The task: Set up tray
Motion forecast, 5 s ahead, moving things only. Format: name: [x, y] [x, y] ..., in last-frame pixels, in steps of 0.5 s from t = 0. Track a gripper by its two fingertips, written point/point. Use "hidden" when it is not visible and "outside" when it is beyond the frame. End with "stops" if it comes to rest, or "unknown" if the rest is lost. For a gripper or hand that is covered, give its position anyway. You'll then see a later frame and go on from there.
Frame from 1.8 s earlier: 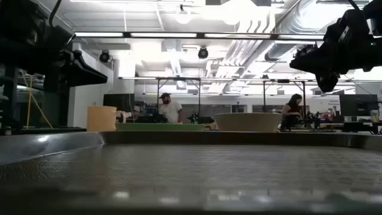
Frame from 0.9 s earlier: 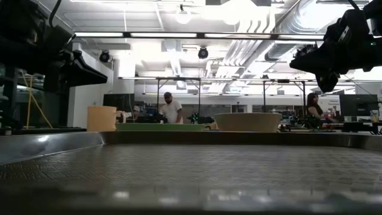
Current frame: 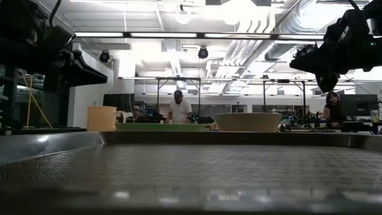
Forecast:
robot's left gripper: [106, 81]/[106, 83] [107, 81]/[106, 83] [110, 53]/[110, 53] [91, 27]/[92, 28] outside [79, 14]/[80, 15] [88, 38]/[87, 37] [82, 56]/[82, 54] [102, 90]/[102, 89] [106, 102]/[104, 101] [104, 107]/[103, 106]
robot's right gripper: [291, 64]/[291, 64] [291, 64]/[291, 64] [291, 64]/[291, 64] [291, 59]/[291, 59] [289, 47]/[289, 47] outside outside outside outside stops

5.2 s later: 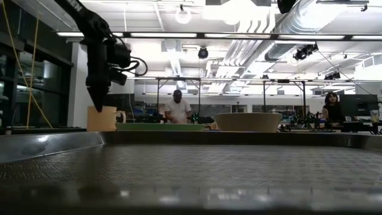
orange mug: [103, 119] [104, 119] [105, 116] [125, 98] [187, 81] [248, 64] [295, 73] [311, 83] [321, 92] [325, 111] [332, 112]
robot's left gripper: [99, 112]/[99, 112] [102, 112]/[102, 112] [102, 112]/[102, 112] [121, 79]/[121, 79] [169, 44]/[169, 44] [237, 46]/[237, 46] [283, 59]/[283, 59] [293, 64]/[293, 64] [298, 76]/[298, 76] [300, 99]/[300, 99] [305, 97]/[297, 102]

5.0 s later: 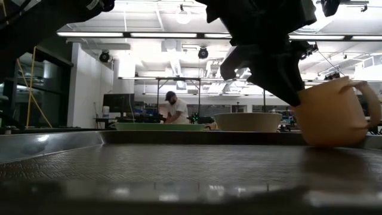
orange mug: [332, 112] [350, 115] stops
green plate: [160, 128] [160, 128] [160, 128] [160, 128] [160, 128] [160, 128] [160, 128] [157, 128] [153, 128] [149, 122] [148, 92]
robot's left gripper: [305, 97]/[297, 102] [321, 68]/[313, 76] [263, 48]/[262, 52] [188, 81]/[189, 81] [169, 88]/[172, 87] [145, 103]/[149, 102] [129, 118]/[137, 117] [120, 127]/[128, 126] [121, 130]/[127, 129] [125, 130]/[125, 130] [141, 117]/[141, 117]
robot's right gripper: outside outside outside outside [296, 2]/[296, 2] [298, 6]/[298, 6] outside outside outside outside outside

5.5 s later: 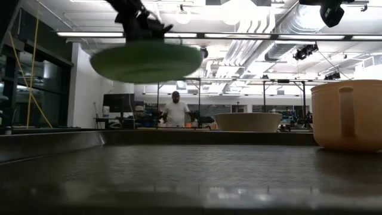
green plate: [146, 62] [171, 66] [177, 121] [232, 118] [286, 115] [310, 125] [298, 139] [306, 137] [313, 135] [316, 134] [316, 134]
robot's left gripper: [145, 78]/[145, 78] [164, 67]/[164, 66] [157, 89]/[158, 89] [177, 124]/[178, 124] [196, 122]/[197, 122] [220, 136]/[221, 136] [211, 125]/[212, 125] [241, 122]/[242, 122] [239, 121]/[248, 118] [234, 106]/[250, 100] [239, 64]/[238, 64]

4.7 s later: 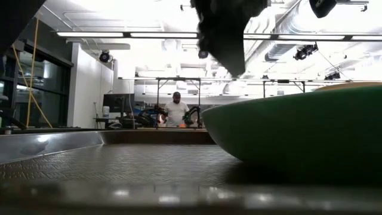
beige bowl: hidden hidden hidden hidden hidden hidden hidden hidden hidden [260, 5] [313, 36]
robot's left gripper: [235, 74]/[243, 70] [226, 79]/[224, 79] [216, 98]/[210, 99] [206, 102]/[213, 101] [218, 105]/[230, 100] [214, 126]/[228, 124] [226, 123]/[227, 123] [221, 100]/[221, 99] [205, 44]/[205, 43] [229, 12]/[229, 11] [265, 61]/[266, 60]

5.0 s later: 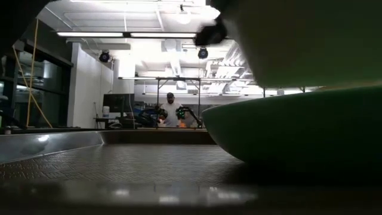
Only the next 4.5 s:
beige bowl: [313, 36] [340, 63] [344, 63] [358, 78] [363, 84] stops
robot's left gripper: [265, 61]/[266, 60] [294, 87]/[295, 86] [303, 85]/[305, 84] [340, 100]/[342, 99] [346, 101]/outside [301, 69]/[327, 50] [182, 25]/[188, 21] [109, 25]/[113, 21] [28, 76]/[28, 64] [55, 95]/[57, 79]

